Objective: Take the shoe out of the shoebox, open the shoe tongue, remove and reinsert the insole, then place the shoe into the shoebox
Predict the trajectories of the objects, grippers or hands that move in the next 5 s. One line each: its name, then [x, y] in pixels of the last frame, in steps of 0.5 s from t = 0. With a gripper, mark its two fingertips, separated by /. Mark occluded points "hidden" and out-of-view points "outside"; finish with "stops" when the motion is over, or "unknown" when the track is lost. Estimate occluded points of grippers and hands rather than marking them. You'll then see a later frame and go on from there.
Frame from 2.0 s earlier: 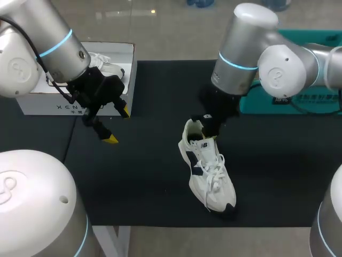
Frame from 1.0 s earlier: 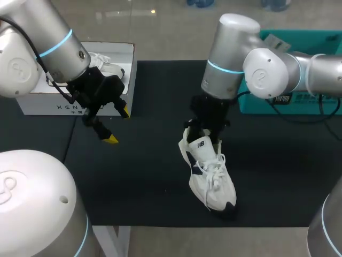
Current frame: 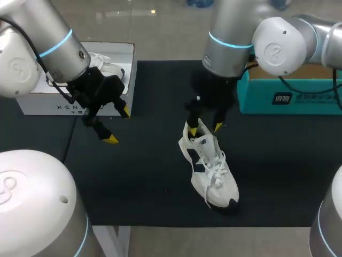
white sneaker with black accents: [209, 165] [209, 165] [209, 165] [209, 165] [209, 165] [209, 165] [209, 165] [209, 165] [209, 165] [209, 165] [225, 154]
robot's right gripper: [193, 136]/[211, 133] [206, 150]/[207, 150] [201, 135]/[201, 135] [200, 130]/[207, 123] [193, 132]/[206, 114] [199, 134]/[199, 112] [206, 130]/[200, 110] [198, 131]/[191, 111] [197, 132]/[190, 114] [198, 132]/[193, 119] [196, 126]/[195, 124]

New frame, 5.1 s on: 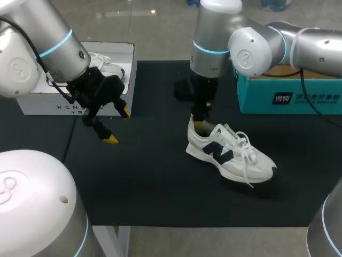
white sneaker with black accents: [229, 152] [225, 134] [230, 100] [231, 97] [236, 89] [244, 78] [258, 68] [282, 60] [304, 56] [312, 50] [308, 53]
robot's right gripper: [196, 126]/[196, 124] [207, 99]/[207, 97] [235, 64]/[236, 62] [236, 58]/[238, 56] [265, 52]/[267, 50] [290, 51]/[294, 51] [289, 48]/[292, 47] [330, 42]/[333, 42] outside outside outside

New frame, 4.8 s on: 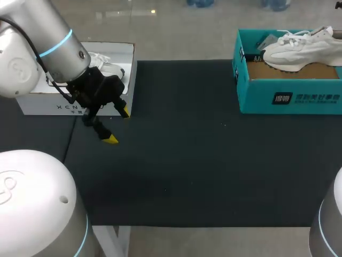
white sneaker with black accents: [310, 50] [305, 57] [307, 55] [303, 66] [298, 81] [296, 88] stops
robot's left gripper: [126, 120]/[116, 142] [126, 120]/[116, 142] [126, 120]/[116, 142] [126, 120]/[116, 142] [126, 120]/[116, 142] [126, 120]/[116, 142] [126, 120]/[116, 142] [126, 120]/[116, 142] [110, 97]/[95, 119] [80, 75]/[58, 90] [74, 69]/[50, 79]
robot's right gripper: outside outside outside outside [337, 79]/[339, 79] [333, 86]/[336, 87] [324, 65]/outside [314, 63]/outside stops

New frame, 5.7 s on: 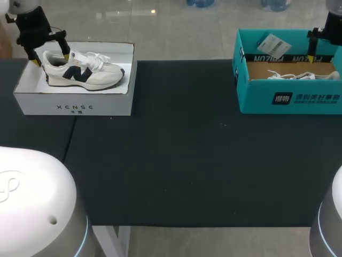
white sneaker with black accents: [83, 71] [83, 71] [83, 71] [83, 71] [83, 71] [83, 66] [82, 52] [84, 32] [83, 31] [83, 35] [116, 65]
robot's left gripper: [66, 62]/[42, 66] [52, 60]/[30, 58] [55, 56]/[33, 55] [59, 60]/[37, 60] [53, 60]/[42, 60] [47, 61]/[45, 61] [44, 43]/[42, 43] [42, 18]/[40, 18] [36, 16]/[34, 15] [33, 20]/[31, 20] [66, 49]/[64, 49]

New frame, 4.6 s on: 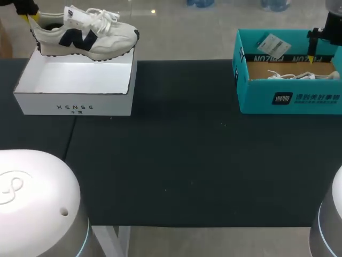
white sneaker with black accents: [83, 35] [124, 72] [166, 109] [184, 116] [185, 116] [190, 112] [198, 126] [207, 147] [212, 167] [211, 176] [213, 176]
robot's left gripper: [35, 22]/[33, 22] [74, 56]/[72, 56] [111, 92]/[109, 92] [130, 100]/[127, 100] [129, 100]/[127, 100] [132, 103]/[130, 103] [144, 113]/[141, 113] [157, 137]/[155, 137] [162, 159]/[160, 159] [167, 166]/[165, 166] [174, 164]/[163, 165]

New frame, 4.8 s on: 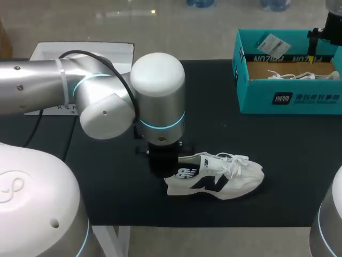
robot's left gripper: [168, 168]/[165, 168] [174, 149]/[150, 156] [143, 147]/[118, 167] [132, 146]/[115, 172] [114, 147]/[105, 174] [121, 164]/[114, 190] [143, 169]/[138, 193] [155, 171]/[150, 195] [154, 167]/[148, 189] [162, 169]/[158, 192] [166, 170]/[162, 194]

